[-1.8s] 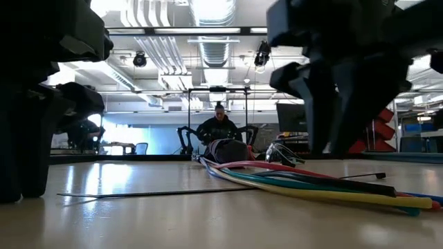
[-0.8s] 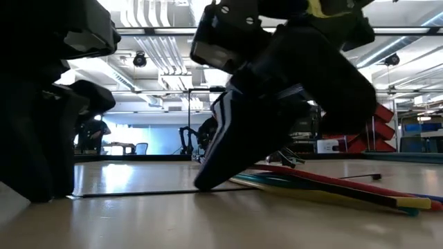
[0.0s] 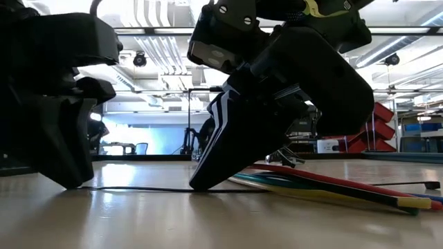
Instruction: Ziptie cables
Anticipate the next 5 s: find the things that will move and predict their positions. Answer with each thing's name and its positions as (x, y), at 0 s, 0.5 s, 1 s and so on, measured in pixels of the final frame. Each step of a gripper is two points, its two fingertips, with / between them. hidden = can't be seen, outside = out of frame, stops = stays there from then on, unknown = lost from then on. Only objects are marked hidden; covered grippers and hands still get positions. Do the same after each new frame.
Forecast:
black zip tie: (253, 191) (252, 191) (253, 189) (253, 188) (253, 189) (272, 190) (284, 191) (273, 192) (253, 193) (234, 194) (224, 195)
left gripper: (73, 187)/(89, 179) (60, 190)/(78, 183) (47, 194)/(68, 187) (52, 195)/(73, 188) (80, 193)/(98, 184) (113, 187)/(126, 176) (126, 169)/(137, 158) (135, 165)/(145, 154) (140, 164)/(150, 153) (145, 164)/(155, 152) (148, 163)/(157, 152)
right gripper: (190, 184)/(199, 191) (195, 183)/(203, 190) (207, 182)/(215, 188) (212, 182)/(220, 188) (206, 182)/(215, 189) (204, 183)/(213, 189) (204, 183)/(213, 189) (241, 180)/(250, 186) (302, 176)/(310, 180) (363, 172)/(370, 175) (382, 168)/(393, 171)

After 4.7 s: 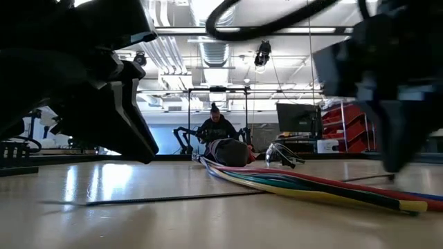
black zip tie: (226, 195) (223, 195) (219, 196) (220, 194) (224, 189) (224, 188) (224, 188) (224, 187) (226, 187) (234, 186) (242, 185)
left gripper: (147, 163)/(156, 151) (148, 164)/(157, 152) (149, 164)/(158, 153) (127, 175)/(141, 164) (73, 194)/(95, 184) (72, 194)/(100, 181) (62, 195)/(91, 184) (57, 198)/(84, 189) (101, 194)/(118, 185) (127, 191)/(139, 181) (153, 187)/(161, 178)
right gripper: (387, 170)/(394, 173) (378, 167)/(392, 170) (369, 164)/(391, 167) (365, 177)/(380, 181) (364, 177)/(374, 181) (365, 178)/(374, 181) (364, 178)/(373, 181) (363, 178)/(371, 181) stops

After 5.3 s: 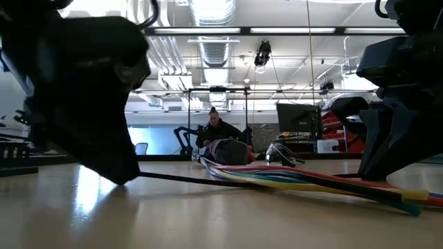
black zip tie: (237, 185) (221, 187) (220, 189) (220, 189) (225, 188) (242, 187) (251, 187) (257, 186) (260, 185) (256, 179) (233, 177)
left gripper: (122, 184)/(136, 174) (80, 194)/(119, 161) (0, 187)/(40, 145) (59, 200)/(114, 156) (110, 197)/(160, 160) (148, 186)/(183, 155) (171, 181)/(199, 160) (184, 179)/(197, 171) (201, 169)/(206, 165) (215, 124)/(221, 119) (209, 104)/(214, 99)
right gripper: (361, 177)/(369, 181) (361, 177)/(369, 181) (359, 177)/(368, 181) (358, 177)/(367, 181) (358, 177)/(367, 181) (358, 177)/(367, 181) (358, 177)/(367, 181) (358, 177)/(367, 181) (353, 174)/(362, 178) (340, 161)/(348, 166) (326, 155)/(333, 160)

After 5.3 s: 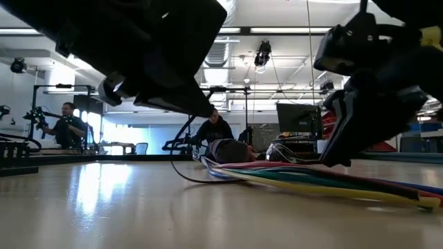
black zip tie: (216, 181) (240, 182) (260, 183) (263, 183) (264, 183) (259, 184) (252, 182) (248, 181) (244, 179) (243, 174) (241, 169)
left gripper: (208, 117)/(213, 111) (215, 113)/(220, 107) (222, 110)/(226, 104) (223, 110)/(227, 104) (225, 110)/(229, 104) (226, 111)/(230, 105) (226, 111)/(230, 105) (226, 111)/(230, 105) (223, 114)/(227, 107) (223, 115)/(227, 109) (224, 116)/(228, 111)
right gripper: (321, 161)/(329, 167) (345, 141)/(358, 153) (365, 133)/(385, 150) (374, 169)/(409, 182) (394, 182)/(428, 186) (362, 175)/(393, 182) (323, 163)/(350, 175) (312, 159)/(330, 169) (299, 149)/(307, 154) (283, 142)/(289, 146) (267, 137)/(273, 141)

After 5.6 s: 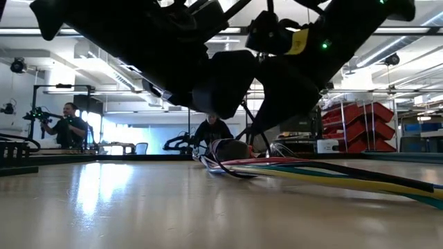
black zip tie: (239, 163) (239, 163) (239, 162) (237, 162) (235, 162) (233, 158) (229, 153) (221, 165) (227, 165) (220, 175) (222, 168)
left gripper: (225, 118)/(229, 113) (225, 134)/(230, 129) (226, 141)/(231, 136) (227, 141)/(232, 136) (228, 140)/(232, 135) (228, 127)/(233, 121) (215, 101)/(220, 95) (200, 129)/(205, 123) (226, 99)/(230, 92) (194, 160)/(199, 154) (204, 132)/(209, 125)
right gripper: (248, 131)/(253, 136) (253, 135)/(258, 139) (254, 138)/(259, 142) (252, 139)/(258, 143) (249, 140)/(254, 144) (247, 135)/(253, 139) (268, 122)/(273, 128) (298, 128)/(303, 135) (280, 127)/(285, 133) stops

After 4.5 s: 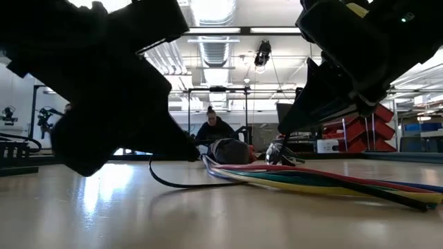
black zip tie: (220, 175) (222, 168) (225, 161) (222, 160) (200, 187) (199, 187) (196, 189) (191, 191) (187, 192) (184, 192) (182, 192)
left gripper: (194, 160)/(199, 154) (204, 132)/(209, 125) (214, 104)/(219, 97) (219, 94)/(225, 86) (209, 154)/(215, 145) (199, 187)/(207, 178) (178, 155)/(186, 147) (154, 108)/(162, 100) (121, 96)/(129, 88) (74, 136)/(81, 127) (28, 177)/(34, 167)
right gripper: (278, 129)/(284, 135) (277, 128)/(283, 134) (276, 127)/(281, 134) (274, 133)/(280, 140) (273, 167)/(281, 174) stops

